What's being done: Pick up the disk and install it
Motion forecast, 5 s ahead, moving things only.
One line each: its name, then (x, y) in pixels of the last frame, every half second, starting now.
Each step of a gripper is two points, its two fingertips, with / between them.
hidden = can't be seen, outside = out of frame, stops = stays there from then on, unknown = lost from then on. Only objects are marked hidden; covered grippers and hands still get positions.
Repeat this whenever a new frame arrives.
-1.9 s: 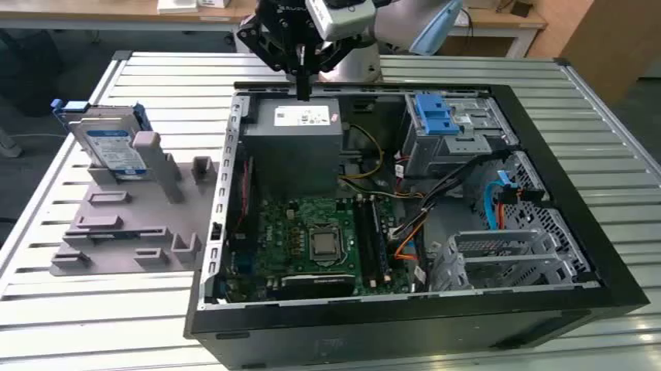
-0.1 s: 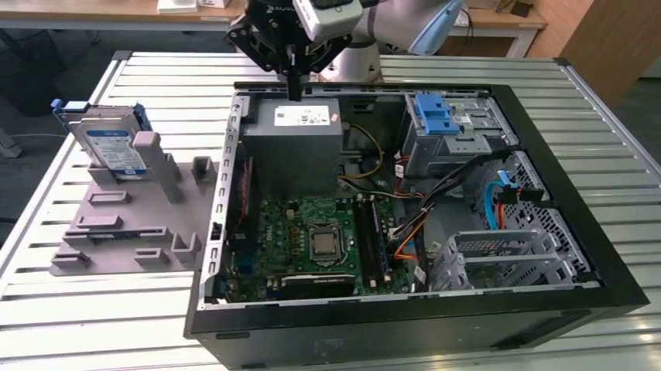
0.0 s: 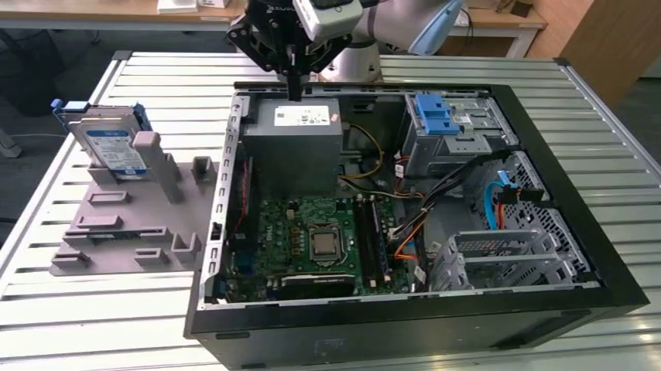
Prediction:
gripper: (300, 99)/(299, 99) (298, 99)/(297, 99) (296, 99)/(295, 99) (293, 99)/(292, 99) (289, 99)/(289, 99) (285, 99)/(284, 99) (281, 99)/(281, 99) (277, 99)/(277, 99) (274, 99)/(273, 99) (270, 99)/(270, 99) (267, 100)/(266, 100)

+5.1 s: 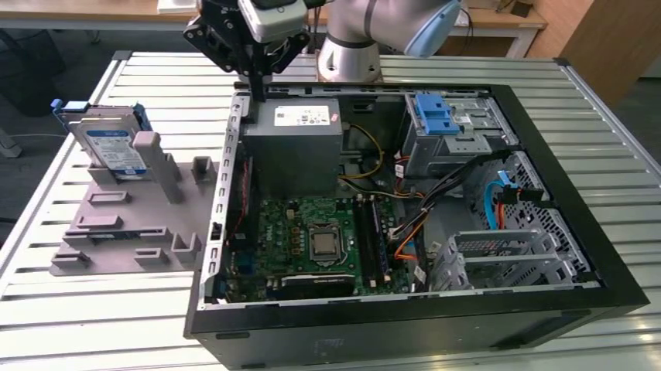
gripper: (266, 100)/(265, 100) (262, 100)/(262, 100) (259, 100)/(258, 100) (255, 100)/(255, 100) (252, 100)/(252, 100) (248, 100)/(248, 100) (244, 101)/(244, 101) (240, 101)/(240, 101) (236, 101)/(236, 101) (232, 101)/(232, 101) (228, 101)/(228, 101)

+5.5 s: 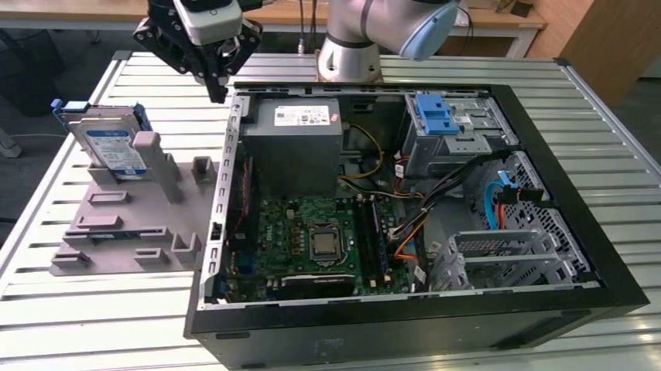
gripper: (225, 101)/(224, 101) (221, 101)/(220, 101) (217, 101)/(217, 101) (214, 101)/(213, 101) (210, 101)/(210, 101) (207, 101)/(206, 101) (203, 101)/(202, 101) (202, 101)/(201, 101) (198, 102)/(198, 102) (192, 101)/(191, 101) (180, 100)/(179, 100)

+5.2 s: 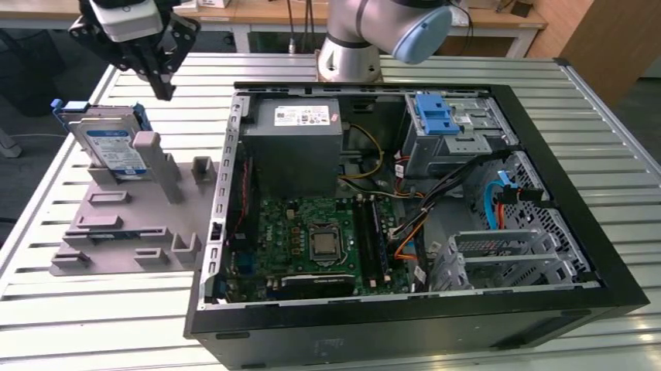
gripper: (174, 99)/(174, 99) (160, 98)/(159, 98) (142, 98)/(142, 98) (128, 99)/(128, 99) (116, 98)/(116, 98) (107, 97)/(107, 97) (98, 96)/(97, 96) (88, 95)/(87, 95) (77, 95)/(76, 95) (73, 94)/(73, 94) (68, 95)/(68, 95)

